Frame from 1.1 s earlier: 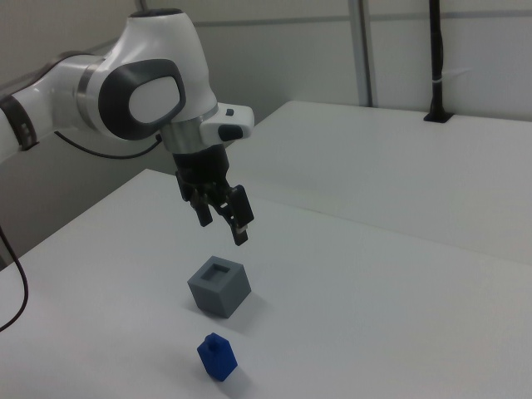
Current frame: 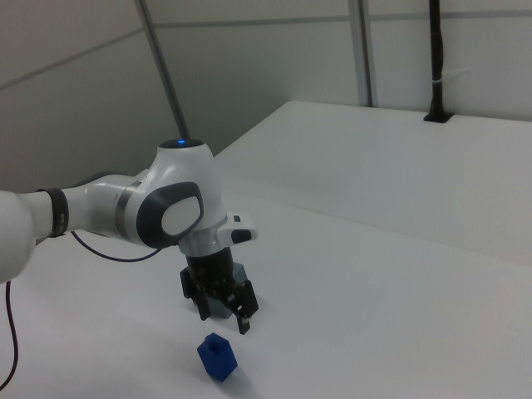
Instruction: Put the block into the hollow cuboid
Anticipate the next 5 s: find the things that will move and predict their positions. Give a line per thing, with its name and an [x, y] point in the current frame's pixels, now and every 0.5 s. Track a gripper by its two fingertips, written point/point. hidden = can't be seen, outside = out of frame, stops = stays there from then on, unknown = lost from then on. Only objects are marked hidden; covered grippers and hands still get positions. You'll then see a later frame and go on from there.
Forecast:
blue block: [217, 357] [218, 358] [219, 359] [218, 332] [216, 298] [214, 263] [214, 258] [214, 260] [210, 263] stops
gripper: [245, 330]/[209, 318] [236, 346]/[201, 335] [235, 356]/[204, 348] [234, 358]/[216, 353] [226, 317]/[209, 311] [218, 269]/[201, 262] [220, 260]/[203, 254] [222, 266]/[205, 261] [221, 268]/[204, 264] [215, 270]/[198, 266] [217, 266]/[200, 262]

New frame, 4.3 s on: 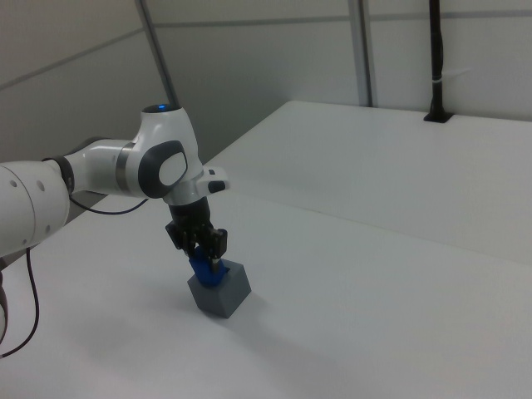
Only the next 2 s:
gripper: [215, 270]/[198, 266] [216, 269]/[199, 264] [217, 267]/[201, 262] [217, 271]/[201, 265] [223, 256]/[195, 245]

